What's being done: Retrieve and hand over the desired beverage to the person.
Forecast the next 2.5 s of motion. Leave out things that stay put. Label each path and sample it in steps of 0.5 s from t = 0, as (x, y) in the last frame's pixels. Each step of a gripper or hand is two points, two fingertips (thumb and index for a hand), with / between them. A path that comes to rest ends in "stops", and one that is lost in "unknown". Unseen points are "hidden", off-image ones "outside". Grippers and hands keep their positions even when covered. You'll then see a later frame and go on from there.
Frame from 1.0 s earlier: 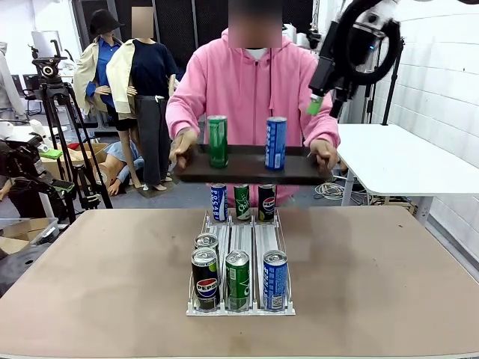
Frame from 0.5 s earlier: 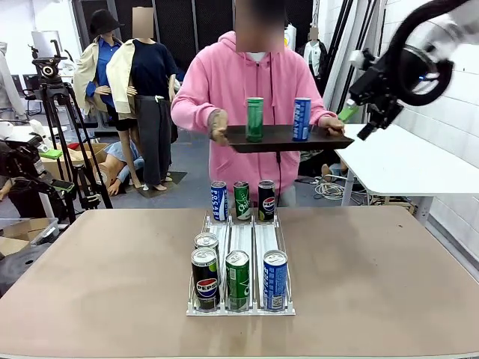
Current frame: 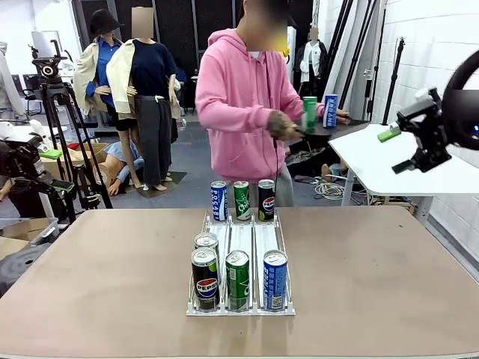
black serving tray: (328, 130) (354, 135) (376, 141) (382, 147) stops
green soda can: (309, 115) (344, 125) (376, 134) (388, 139) stops
blue drink can: (330, 111) (350, 119) (369, 127) (379, 133) stops
hand on the left: (297, 128)/(302, 135) (343, 137)/(345, 145) (384, 146)/(383, 153) (397, 150)/(395, 157) (377, 153)/(376, 160) (300, 179)/(296, 185)
hand on the right: (350, 115)/(345, 123) (356, 121)/(353, 126) (361, 125)/(358, 129) outside outside outside
robot's right gripper: (394, 172)/(381, 142) (398, 189)/(398, 152) (402, 190)/(406, 152) stops

